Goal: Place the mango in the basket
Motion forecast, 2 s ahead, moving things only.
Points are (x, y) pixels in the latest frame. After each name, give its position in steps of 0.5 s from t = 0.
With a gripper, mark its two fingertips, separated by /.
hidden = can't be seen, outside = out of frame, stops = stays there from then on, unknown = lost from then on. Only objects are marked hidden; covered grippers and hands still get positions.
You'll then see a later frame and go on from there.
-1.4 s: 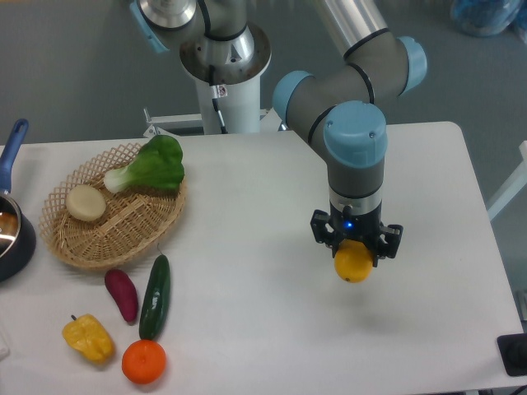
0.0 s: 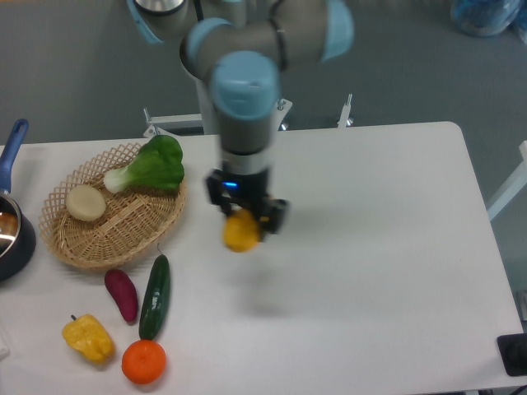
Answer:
yellow mango: (242, 230) (132, 210) (99, 230) (99, 236) (100, 236)
black two-finger gripper: (226, 220)/(261, 236) (122, 200)/(138, 225) (84, 216)/(95, 243) (84, 220)/(105, 247) (180, 220)/(220, 241)

